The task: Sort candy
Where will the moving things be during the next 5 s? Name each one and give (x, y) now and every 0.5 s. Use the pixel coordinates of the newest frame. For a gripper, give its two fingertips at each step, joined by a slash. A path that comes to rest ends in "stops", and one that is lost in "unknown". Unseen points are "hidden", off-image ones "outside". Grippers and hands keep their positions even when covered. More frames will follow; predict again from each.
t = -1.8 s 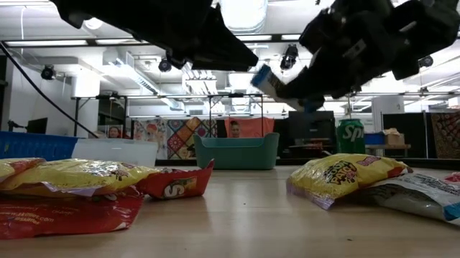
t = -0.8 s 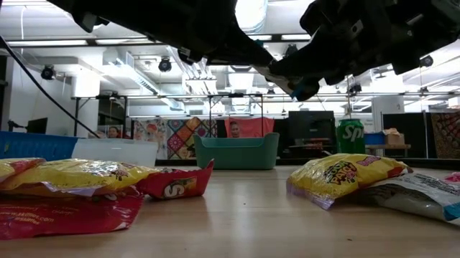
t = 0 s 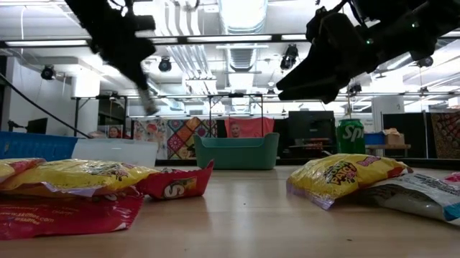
white and blue snack bar: (144, 93) (116, 119) hidden hidden hidden hidden hidden hidden hidden hidden hidden
small red candy packet: (459, 181) (459, 181) (459, 181) (459, 181) (459, 181) (459, 181) (456, 180) (446, 174) (335, 102) (258, 93) (240, 111)
robot's left gripper: (144, 87)/(144, 87) (119, 111)/(119, 111) (116, 118)/(120, 124) (153, 90)/(158, 93) (179, 56)/(183, 54) (181, 53)/(186, 51) (181, 53)/(186, 51) (182, 53)/(186, 51) (186, 67)/(191, 67) (182, 70)/(187, 69) (175, 66)/(178, 64)
robot's right gripper: (277, 88)/(278, 97) (275, 96)/(278, 105) (271, 93)/(276, 103) (296, 99)/(301, 110) (386, 111)/(392, 120) outside outside outside (335, 103)/(335, 103) (246, 83)/(246, 83) (239, 112)/(240, 112)

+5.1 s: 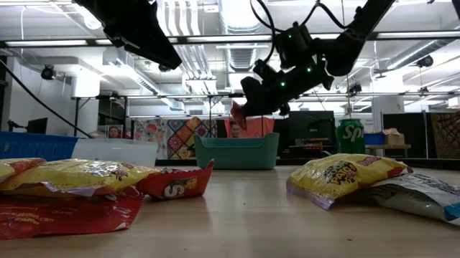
yellow Sour Patch bag: (79, 177) (79, 177) (79, 177) (79, 177) (79, 177) (79, 177) (79, 177) (82, 167) (84, 156) (82, 135) (54, 98)
small red Skittles packet: (175, 182) (175, 182) (175, 182) (175, 182) (175, 182) (175, 182) (175, 182) (178, 181) (181, 180) stops
robot's left gripper: (175, 66)/(178, 64) (175, 66)/(179, 64) (175, 67)/(178, 64) (165, 78)/(162, 70) (132, 121)/(117, 109) (120, 144)/(100, 137) (119, 149)/(101, 143) (110, 183)/(93, 184) (102, 183)/(102, 183) (118, 120)/(118, 120) (55, 100)/(55, 100)
robot's right gripper: (239, 113)/(239, 114) (235, 113)/(242, 114) (235, 83)/(242, 89) (261, 41)/(262, 54) (290, 22)/(285, 42) (302, 19)/(295, 40) (303, 21)/(296, 42) (304, 23)/(296, 43) stops

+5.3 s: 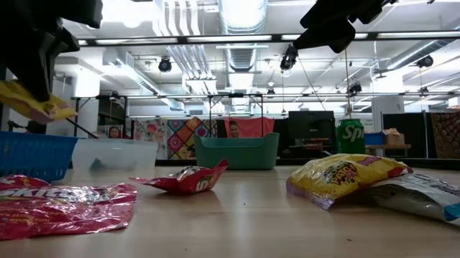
yellow Sour Patch bag: (30, 101) (17, 122) (12, 132) (11, 141) (11, 144) (11, 144) (11, 147) (11, 149) stops
robot's left gripper: (43, 101)/(43, 101) (27, 126)/(27, 126) (25, 124)/(25, 124) (30, 122)/(19, 126) (29, 112)/(28, 113) (32, 126)/(32, 126) (25, 137)/(25, 137) (11, 126)/(11, 126) (7, 147)/(7, 147) (26, 119)/(26, 119) (151, 32)/(151, 32)
robot's right gripper: (302, 26)/(296, 45) (304, 29)/(297, 48) (304, 29)/(297, 48) (304, 30)/(297, 49) (306, 35)/(299, 53) (309, 43)/(302, 59) (309, 43)/(302, 60) (309, 43)/(302, 60) (309, 44)/(302, 61) (308, 40)/(303, 61) (385, 88)/(388, 111)

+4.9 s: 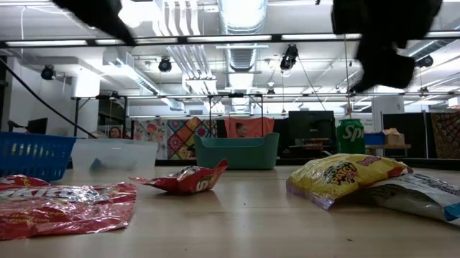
white and blue snack bar: hidden hidden hidden hidden hidden hidden (317, 11) (323, 4) (305, 16) (239, 45) (173, 74)
robot's left gripper: (134, 44)/(134, 44) (164, 36)/(164, 36) (164, 56)/(164, 56) (165, 56)/(165, 56) (181, 20)/(181, 20) (235, 7)/(235, 4) (272, 26)/(282, 13) (307, 1)/outside outside outside (178, 77)/(179, 78)
robot's right gripper: (358, 63)/(359, 91) outside outside outside outside (339, 72)/(339, 74) outside outside outside outside (297, 13)/(295, 31)

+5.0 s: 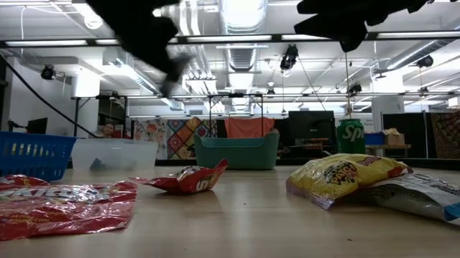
white and blue snack bar: (173, 74) (114, 117) (112, 140) (111, 162) stops
robot's left gripper: (178, 77)/(179, 78) (122, 112)/(123, 113) (120, 112)/(126, 116) (162, 79)/(166, 78) (179, 78)/(176, 77) (183, 118)/(181, 123) (183, 118)/(182, 123) (177, 128)/(176, 129) (178, 156)/(178, 156) (174, 164)/(174, 164) (174, 167)/(174, 167)
robot's right gripper: (297, 13)/(295, 31) (298, 17)/(296, 35) (299, 17)/(296, 36) (326, 44)/(321, 69) (329, 51)/(324, 75) (329, 52)/(324, 76) (323, 58)/(317, 75) (276, 80)/(274, 84) (229, 103)/(229, 103) (208, 110)/(208, 110) (191, 146)/(191, 146)

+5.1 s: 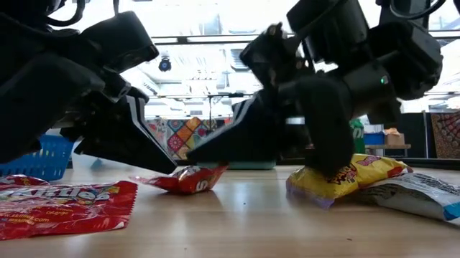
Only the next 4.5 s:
yellow Sour Patch bag: (345, 178) (351, 178) (355, 178) stops
robot's left gripper: (172, 170)/(172, 170) (161, 182)/(161, 182) (159, 181)/(159, 181) (158, 182)/(158, 182) (155, 179)/(155, 179) (180, 95)/(180, 95) (191, 87)/(190, 84) (192, 146)/(192, 152) (192, 173)/(193, 186) (191, 178)/(191, 180)
robot's right gripper: (188, 156)/(188, 156) (213, 179)/(213, 179) (200, 144)/(200, 144) (207, 189)/(207, 189) (211, 160)/(211, 160) (243, 93)/(243, 93) (359, 93)/(358, 93) (383, 94)/(383, 94) (398, 98)/(398, 98) (392, 102)/(392, 102)

